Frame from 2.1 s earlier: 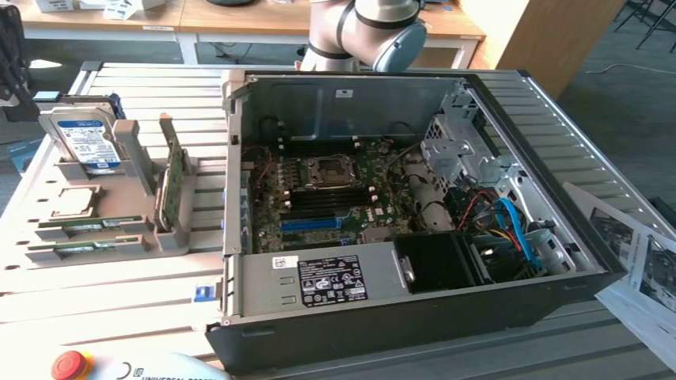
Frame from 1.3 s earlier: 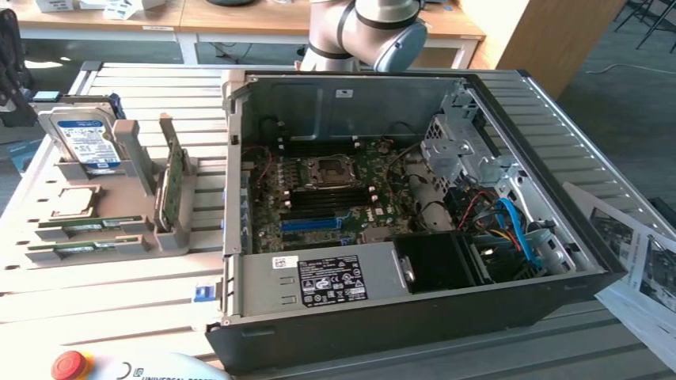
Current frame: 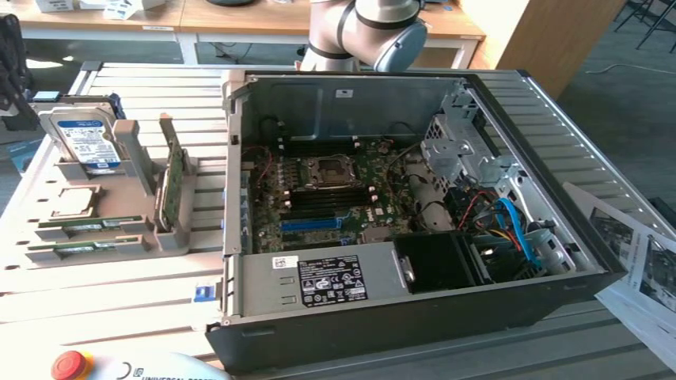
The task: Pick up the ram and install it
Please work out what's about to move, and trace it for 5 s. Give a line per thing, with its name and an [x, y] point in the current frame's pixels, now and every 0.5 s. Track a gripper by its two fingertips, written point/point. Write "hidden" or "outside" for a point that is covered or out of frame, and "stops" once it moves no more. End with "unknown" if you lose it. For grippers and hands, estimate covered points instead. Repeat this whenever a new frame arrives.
gripper: [31, 130]/[31, 130] [35, 136]/[35, 136] [40, 142]/[40, 142] [44, 148]/[44, 148] [48, 154]/[48, 154] [52, 160]/[52, 160] [56, 165]/[55, 166] [59, 171]/[59, 171] [63, 176]/[63, 176] [66, 181]/[66, 181] [70, 187]/[70, 187]

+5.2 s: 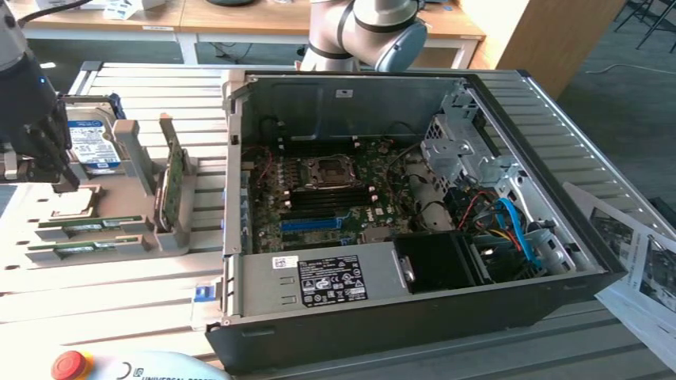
gripper: [72, 190]/[72, 190] [76, 195]/[76, 196] [79, 200]/[79, 200] [82, 204]/[82, 204] [85, 208]/[85, 208] [85, 209]/[85, 209] [84, 211]/[84, 211] [83, 216]/[83, 216] [81, 220]/[81, 220] stops

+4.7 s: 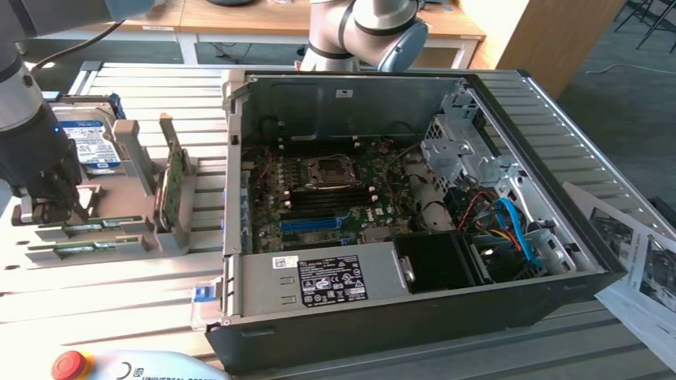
gripper: [81, 221]/[81, 222] [83, 223]/[83, 224] [85, 226]/[85, 227] [86, 228]/[86, 229] [86, 229]/[86, 229] [85, 232]/[85, 232] [85, 232]/[85, 233] [87, 234]/[86, 235] stops

